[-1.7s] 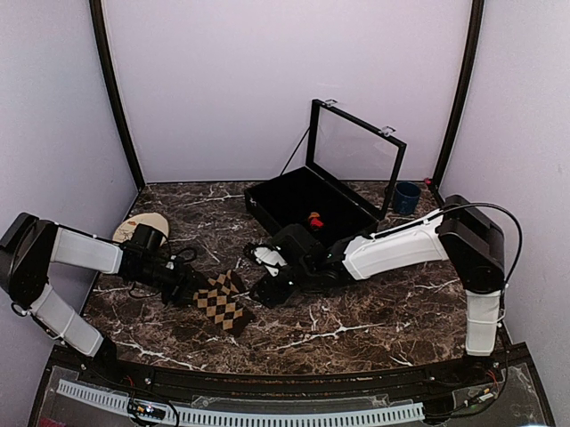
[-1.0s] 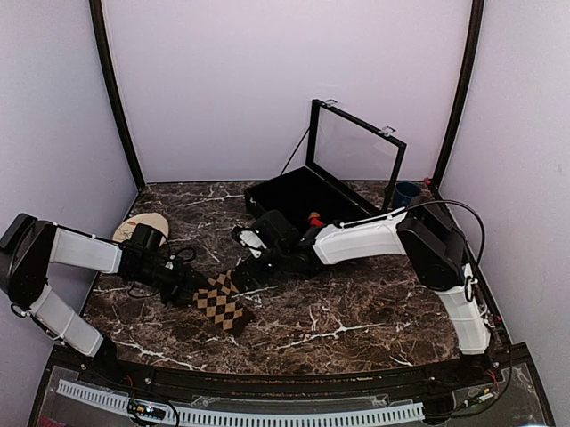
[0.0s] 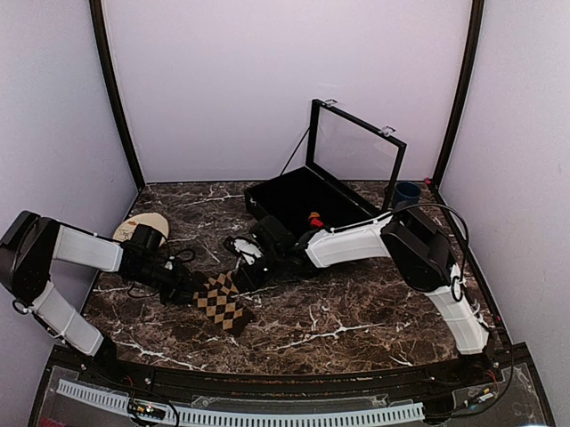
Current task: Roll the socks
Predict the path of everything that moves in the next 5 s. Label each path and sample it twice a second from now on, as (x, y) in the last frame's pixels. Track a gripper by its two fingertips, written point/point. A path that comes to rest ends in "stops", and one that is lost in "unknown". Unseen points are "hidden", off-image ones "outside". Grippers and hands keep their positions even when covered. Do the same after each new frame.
brown argyle sock: (224, 302) (228, 304) (233, 306) (236, 307) (236, 307) (236, 307) (236, 307) (236, 307) (237, 302) (239, 293) (239, 292)
robot's left gripper: (200, 298)/(206, 289) (200, 294)/(206, 283) (200, 268)/(209, 256) (232, 285)/(246, 287) (229, 313)/(243, 321) (240, 322)/(254, 331) (237, 323)/(249, 332) (248, 328)/(248, 329) (239, 321)/(240, 322) (235, 296)/(236, 297) (243, 289)/(244, 289)
robot's right gripper: (236, 283)/(236, 283) (254, 285)/(255, 285) (259, 293)/(260, 293) stops

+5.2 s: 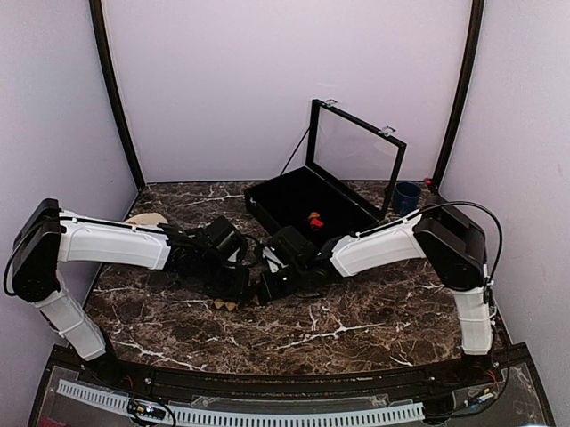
robot's left gripper: (246, 294)/(247, 294) (250, 289)/(251, 289) (251, 287)/(252, 287) (246, 290)/(264, 287) (232, 275)/(252, 269) (220, 289)/(236, 284) (219, 297)/(234, 293) stops
robot's right gripper: (258, 294)/(262, 293) (260, 294)/(270, 292) (271, 297)/(281, 294) (272, 297)/(282, 294) (273, 293)/(284, 290) (254, 272)/(265, 269) (252, 278)/(262, 274) (260, 297)/(273, 292) (248, 298)/(262, 290) (253, 301)/(264, 291) (258, 296)/(263, 291)

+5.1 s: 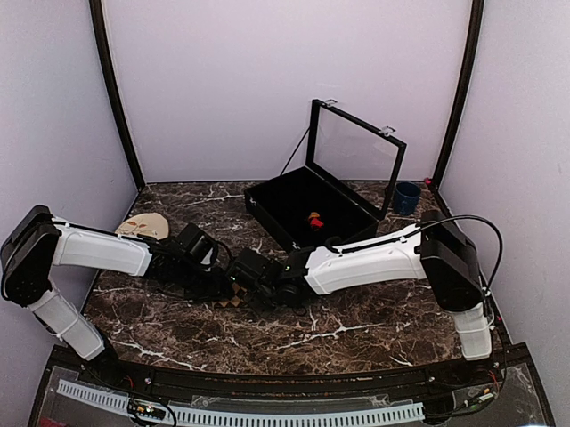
brown argyle sock: (238, 293) (238, 294) (237, 295) (236, 296) (235, 296) (234, 297) (233, 298) (232, 299) (231, 300) (230, 301) (226, 301)
robot's right gripper: (260, 294)/(262, 292) (268, 296)/(268, 295) (274, 308)/(285, 297) (259, 292)/(271, 283) (242, 295)/(250, 292) (249, 299)/(258, 295) (249, 303)/(266, 287) (251, 318)/(264, 296) (253, 316)/(262, 293) (253, 309)/(258, 294) (255, 301)/(255, 301)

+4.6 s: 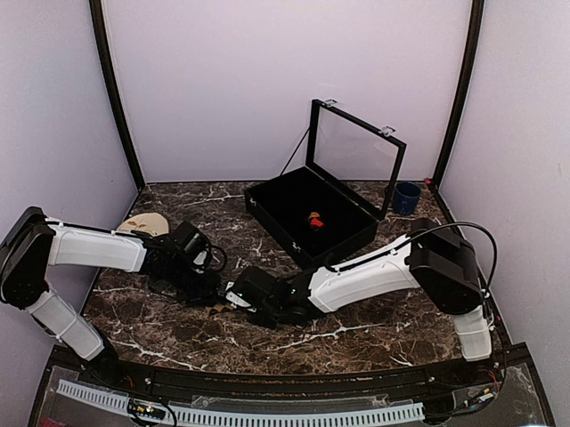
brown argyle sock: (230, 301) (226, 301) (222, 301) (227, 304) (234, 308) (235, 308) (235, 308) (236, 307) (238, 309) (242, 310) (246, 310)
robot's left gripper: (212, 305)/(228, 300) (208, 302)/(225, 297) (197, 282)/(218, 274) (196, 294)/(216, 286) (201, 299)/(216, 294) (200, 307)/(218, 302) (210, 303)/(216, 301) (212, 302)/(213, 302) (213, 308)/(214, 307) (216, 310)/(217, 310) (215, 312)/(217, 311)
robot's right gripper: (254, 306)/(258, 296) (255, 302)/(255, 301) (249, 305)/(249, 305) (258, 308)/(258, 307) (263, 312)/(265, 308) (263, 312)/(265, 307) (262, 312)/(265, 307) (261, 316)/(270, 300) (244, 320)/(255, 300) (224, 337)/(232, 314) (223, 336)/(231, 315)

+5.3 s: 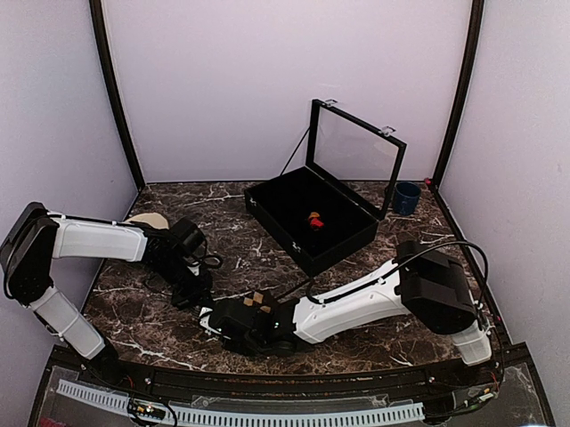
brown argyle sock: (247, 310) (247, 310) (248, 310) (245, 306) (249, 309) (263, 316) (280, 321) (293, 324) (294, 324) (297, 324) (304, 322)
robot's left gripper: (215, 312)/(216, 311) (215, 314)/(216, 313) (214, 312)/(218, 310) (214, 299)/(221, 295) (212, 294)/(217, 291) (227, 297)/(231, 296) (241, 303)/(243, 303) (261, 315)/(263, 316) (263, 320)/(269, 322) (272, 322)/(278, 325) (280, 326)/(283, 328)
robot's right gripper: (224, 330)/(229, 318) (225, 327)/(228, 320) (228, 328)/(228, 327) (237, 320)/(238, 319) (249, 327)/(249, 327) (257, 330)/(258, 330) (271, 333)/(272, 333) (278, 334)/(278, 334) (278, 334)/(278, 334) (272, 335)/(275, 335) (268, 338)/(278, 336)

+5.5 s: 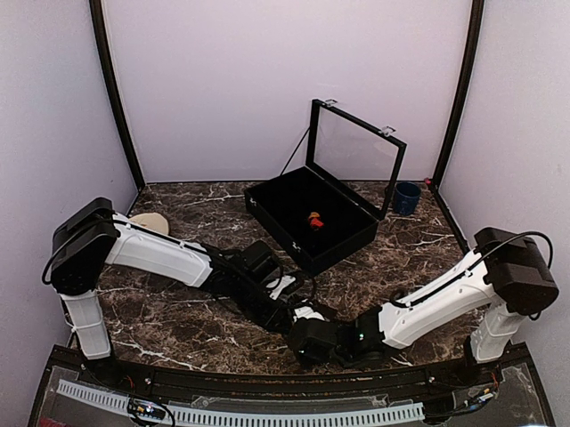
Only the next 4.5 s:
brown argyle sock: (311, 320) (319, 320) (322, 320) (322, 320) (322, 320) (322, 320) (321, 320) (321, 319) hidden (305, 321)
robot's left gripper: (287, 332)/(290, 333) (294, 332)/(296, 333) (297, 333)/(298, 333) (298, 333)/(299, 333) (299, 333)/(300, 334) (299, 334)/(300, 334) (299, 334)/(300, 334) (292, 330)/(300, 330) (277, 323)/(287, 321) (263, 313)/(275, 311)
robot's right gripper: (291, 342)/(304, 335) (309, 347)/(327, 332) (304, 353)/(322, 328) (305, 352)/(318, 325) (307, 351)/(316, 324) (305, 348)/(312, 325) (308, 347)/(310, 340) (307, 345)/(308, 342) (302, 344)/(303, 342) (304, 348)/(305, 346)

